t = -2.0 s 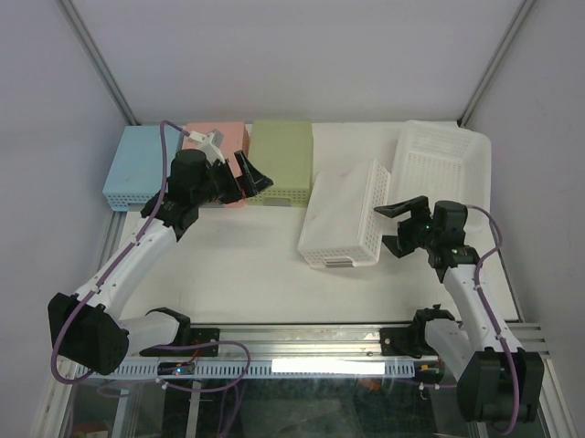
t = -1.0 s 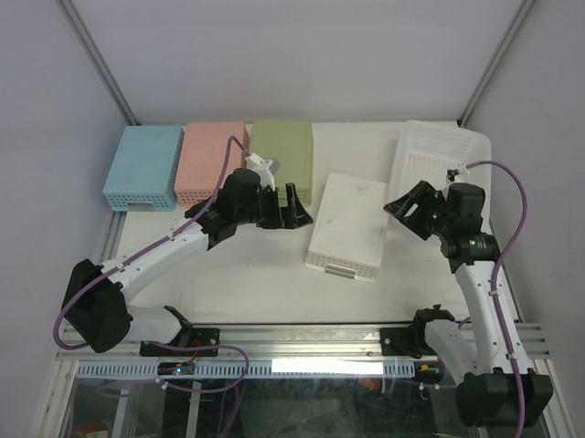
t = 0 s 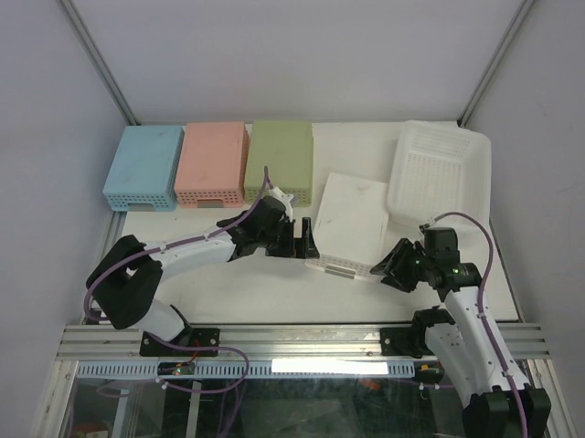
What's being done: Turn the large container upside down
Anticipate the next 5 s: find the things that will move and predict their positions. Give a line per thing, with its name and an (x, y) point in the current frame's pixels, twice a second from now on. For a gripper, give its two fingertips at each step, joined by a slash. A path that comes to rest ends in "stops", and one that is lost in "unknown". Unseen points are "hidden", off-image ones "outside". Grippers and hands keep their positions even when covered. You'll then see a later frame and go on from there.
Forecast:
small white perforated basket: (347, 226) (351, 213) (351, 205) (350, 199) (348, 185) (347, 175) (348, 166) (349, 160) stops
robot's left gripper: (292, 254)/(318, 255) (297, 250)/(322, 251) (289, 236)/(314, 236) (284, 229)/(310, 228) stops
robot's right gripper: (371, 271)/(381, 280) (374, 246)/(384, 255) (363, 248)/(371, 254) (350, 226)/(357, 231) (344, 208)/(352, 212) (346, 200)/(354, 204) (344, 191)/(352, 194) (348, 180)/(356, 183) (384, 147)/(407, 155) (391, 170)/(403, 173) (402, 171)/(405, 172)

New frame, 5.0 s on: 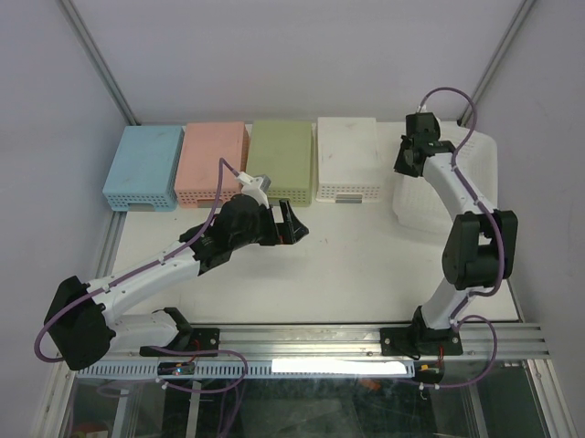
large translucent white basket: (446, 178) (445, 173) (436, 169) (429, 164) (388, 170) (322, 236) (290, 264) (257, 270) (245, 278) (233, 277) (190, 273)
large translucent white basket: (446, 182) (445, 186) (440, 194) stops
large translucent white basket: (446, 185) (445, 190) (441, 197) stops
robot's left gripper: (280, 231)/(307, 230) (281, 231)/(307, 230) (281, 230)/(308, 229) (281, 229)/(307, 228) (247, 180)/(274, 176) (220, 168)/(246, 160) (228, 175)/(257, 167) (231, 181)/(260, 173) (253, 192)/(285, 190) (258, 196)/(291, 194) (246, 195)/(279, 190)
robot's right gripper: (403, 170)/(406, 171) (417, 159)/(419, 159) (438, 140)/(441, 141) (453, 132)/(456, 133) (413, 137)/(415, 138) (345, 193)/(345, 194) (312, 217)/(313, 218) (271, 213)/(282, 219) (323, 196)/(349, 203) (321, 267)/(327, 268) (254, 266)/(258, 266)

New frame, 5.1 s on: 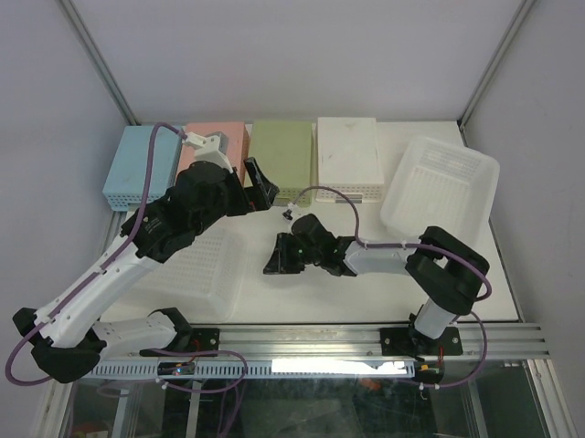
large translucent white basket: (179, 272) (158, 267) (143, 263) stops
large translucent white basket: (440, 194) (440, 194) (440, 194) (440, 194) (447, 194) (445, 187) (428, 180) (393, 189) (352, 220) (311, 252) (300, 262)
robot's left gripper: (244, 194)/(277, 189) (244, 196)/(277, 190) (247, 196)/(281, 190) (267, 200)/(299, 196) (270, 203)/(302, 200) (280, 206)/(311, 203) (283, 206)/(313, 203) (279, 201)/(309, 198) (249, 180)/(278, 174) (247, 177)/(277, 171) (251, 181)/(281, 174)
robot's right gripper: (263, 272)/(267, 272) (216, 267)/(220, 268) (298, 223)/(309, 225) (387, 182)/(413, 193) (397, 194)/(401, 195) (410, 184)/(411, 185) (437, 163)/(438, 164) (442, 152)/(444, 153) (394, 157)/(395, 157) (348, 210)/(348, 211) (345, 222)/(345, 223)

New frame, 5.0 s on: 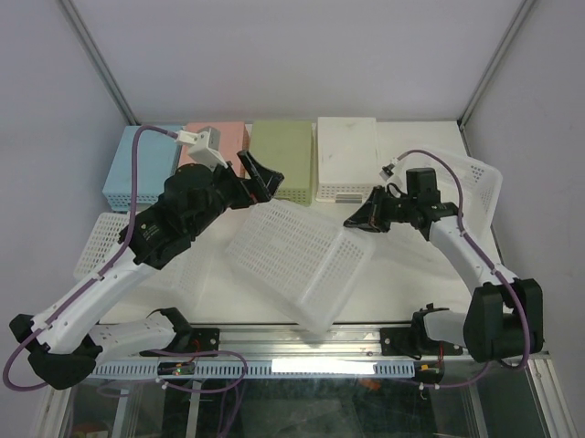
large translucent white basket: (440, 207) (440, 207) (440, 207) (440, 207) (440, 207) (440, 207) (440, 207) (441, 207) (425, 194) (412, 179) (421, 175)
robot's left gripper: (251, 181)/(281, 175) (253, 184)/(283, 178) (262, 190)/(293, 183) (248, 208)/(278, 200) (242, 232)/(272, 225) (239, 242)/(267, 234) (240, 214)/(270, 206) (273, 211)/(304, 209) (275, 212)/(306, 209) (277, 211)/(308, 209) (289, 212)/(318, 212)
robot's right gripper: (345, 224)/(345, 224) (349, 225)/(360, 230) (364, 218)/(380, 225) (350, 250)/(362, 257) (352, 248)/(354, 248) (345, 226)/(346, 227) (357, 199)/(381, 206) (382, 205)/(400, 211) (400, 192)/(403, 193) (425, 168)/(426, 169) (449, 170)/(450, 172)

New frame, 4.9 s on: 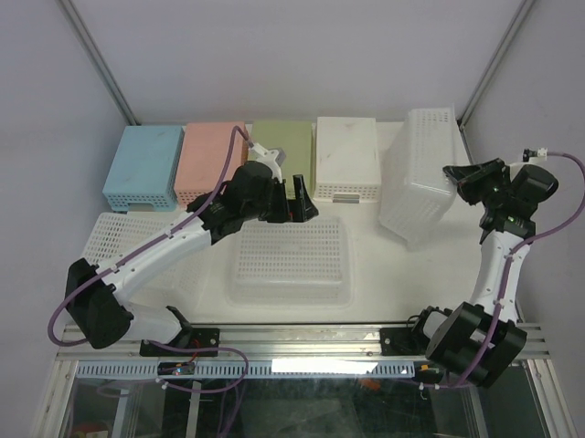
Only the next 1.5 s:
large translucent white basket: (420, 175) (431, 177) (434, 200) (434, 202)
robot's right gripper: (447, 169)/(447, 171) (466, 181)/(471, 191) (462, 193)/(479, 218) (426, 147)/(458, 164)

